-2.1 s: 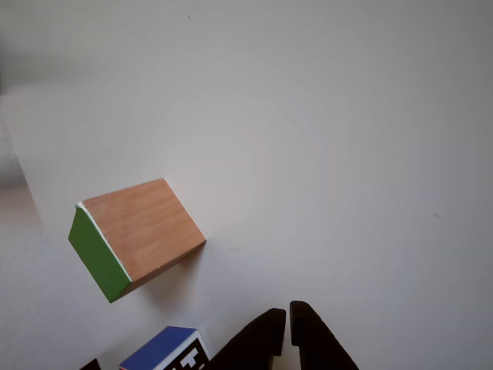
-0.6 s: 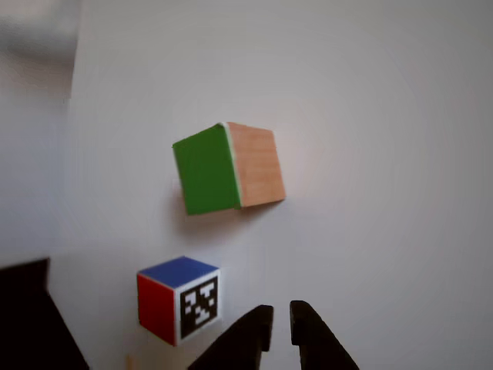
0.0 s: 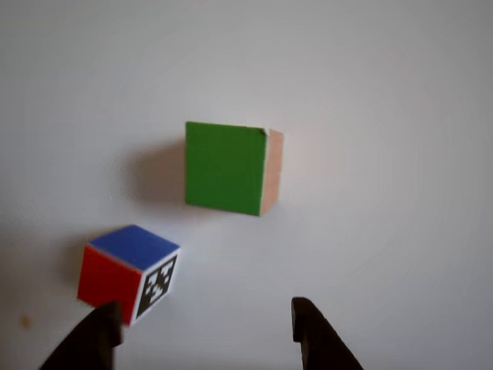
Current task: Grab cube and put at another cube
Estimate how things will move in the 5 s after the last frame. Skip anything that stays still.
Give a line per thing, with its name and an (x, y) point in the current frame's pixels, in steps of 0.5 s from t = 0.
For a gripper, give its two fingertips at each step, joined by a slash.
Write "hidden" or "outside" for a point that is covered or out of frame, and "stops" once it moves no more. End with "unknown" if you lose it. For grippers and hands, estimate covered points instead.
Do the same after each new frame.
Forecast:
wooden block with green top: (233, 168) (206, 193) (186, 245) (199, 252) (200, 260) (199, 292) (201, 315) (203, 311) (205, 306) stops
black gripper: (116, 303)/(298, 299) (90, 308)/(298, 299) (84, 309)/(298, 299) (77, 311)/(298, 299) (75, 311)/(298, 299) (85, 310)/(298, 299) (99, 308)/(298, 299) (108, 305)/(298, 299) (117, 303)/(298, 299) (122, 302)/(298, 299) (122, 302)/(298, 299)

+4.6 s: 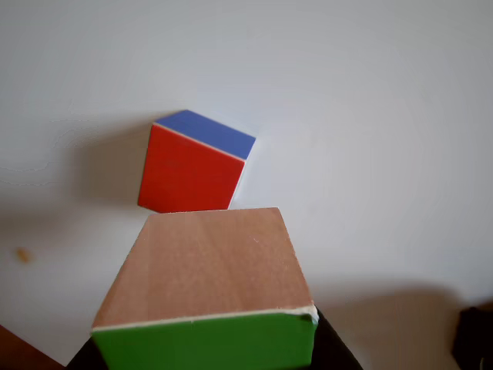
wooden block with green top: (206, 304) (206, 304) (206, 304) (206, 304) (206, 304) (206, 304) (217, 293) (253, 259) (288, 226) (246, 264) (136, 363)
black gripper: (122, 302)/(298, 299) (122, 302)/(298, 299) (122, 302)/(298, 299) (122, 302)/(298, 299) (122, 302)/(298, 299) (122, 302)/(298, 299) (123, 302)/(298, 299) (130, 301)/(298, 299) (137, 300)/(297, 299) (186, 303)/(297, 300) (273, 309)/(296, 303)

